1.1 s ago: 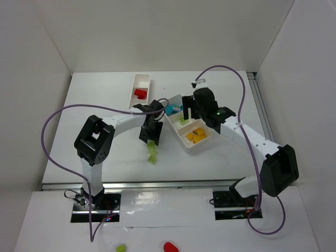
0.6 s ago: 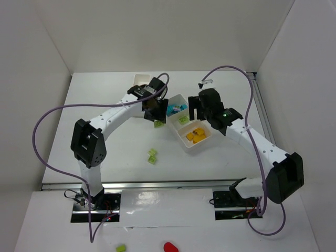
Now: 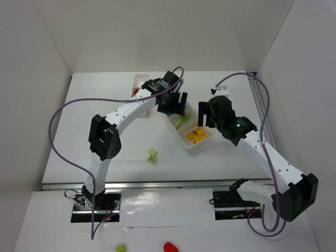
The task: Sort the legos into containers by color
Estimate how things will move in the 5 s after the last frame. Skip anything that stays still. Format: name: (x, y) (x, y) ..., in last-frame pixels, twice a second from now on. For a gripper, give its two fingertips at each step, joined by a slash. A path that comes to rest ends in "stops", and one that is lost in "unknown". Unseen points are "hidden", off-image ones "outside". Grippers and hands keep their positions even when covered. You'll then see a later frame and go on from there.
small lime green lego brick: (153, 152) (153, 152) (153, 152) (153, 152) hidden (183, 122) (187, 121) stops
small lime green lego brick: (152, 160) (152, 160) (152, 160) (152, 160) (152, 160) (152, 160) (152, 160) (159, 148) (175, 126) (184, 121) (184, 120)
robot's left gripper: (168, 114)/(183, 116) (133, 144)/(149, 145) (110, 150)/(127, 144) (101, 153)/(118, 143) (106, 150)/(124, 143) (130, 159)/(147, 160) (145, 160)/(160, 164) (153, 152)/(159, 154) (173, 119)/(179, 120) (173, 113)/(189, 117) (126, 97)/(146, 96)
robot's right gripper: (201, 118)/(218, 117) (185, 125)/(201, 122) (151, 154)/(164, 146) (146, 155)/(155, 148) (151, 148)/(155, 145) (173, 114)/(179, 113) (182, 110)/(197, 109) (199, 103)/(216, 104) (218, 102)/(235, 105) (233, 103)/(252, 110) (246, 110)/(261, 122)

